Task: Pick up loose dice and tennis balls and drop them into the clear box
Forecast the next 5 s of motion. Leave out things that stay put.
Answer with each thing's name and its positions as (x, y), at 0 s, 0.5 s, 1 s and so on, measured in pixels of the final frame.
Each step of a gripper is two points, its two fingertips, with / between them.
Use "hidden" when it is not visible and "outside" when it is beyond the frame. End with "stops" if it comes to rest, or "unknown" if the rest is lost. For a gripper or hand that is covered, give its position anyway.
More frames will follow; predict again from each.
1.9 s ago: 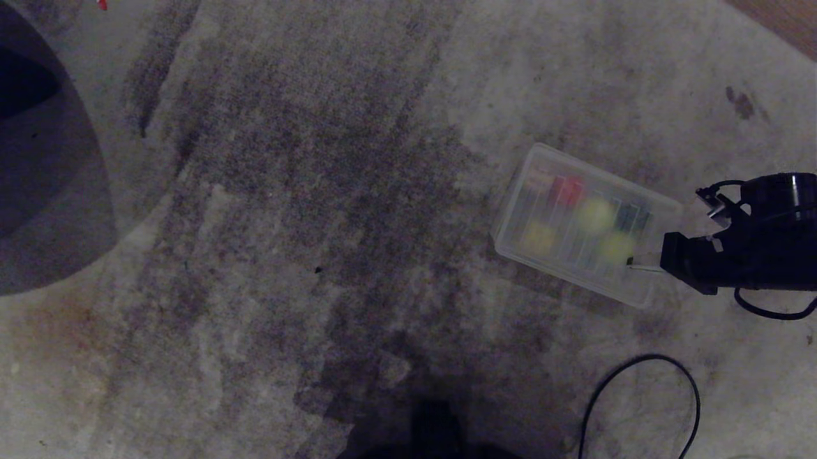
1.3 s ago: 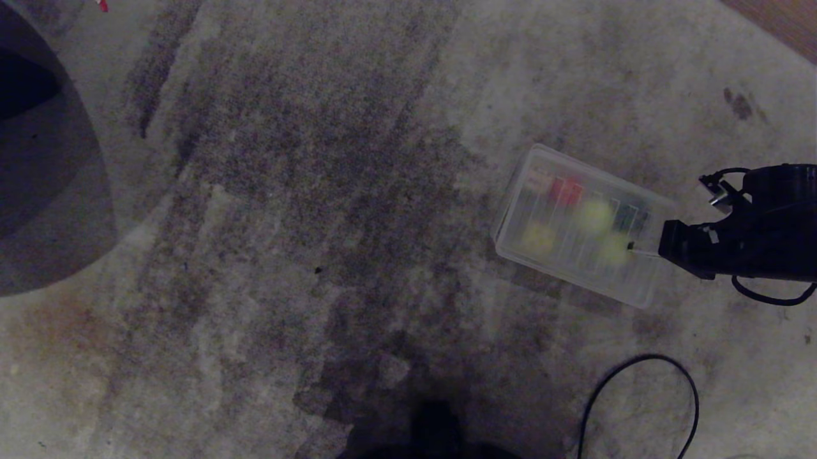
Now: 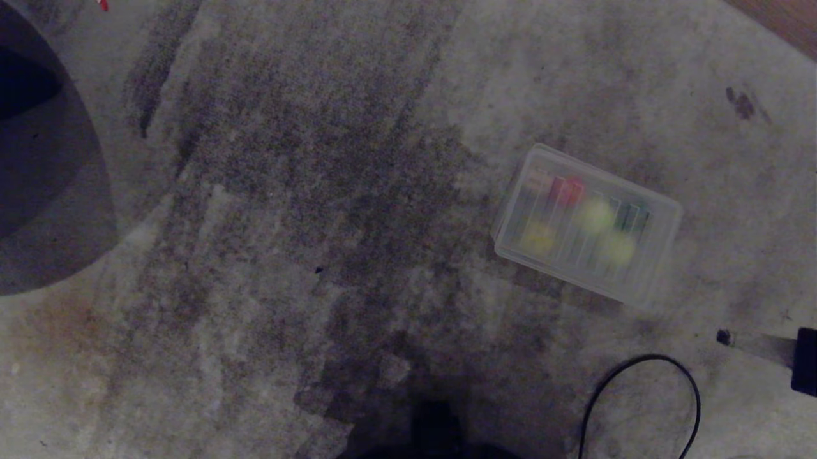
robot's right gripper: (728, 344)/(729, 344) outside outside outside stops

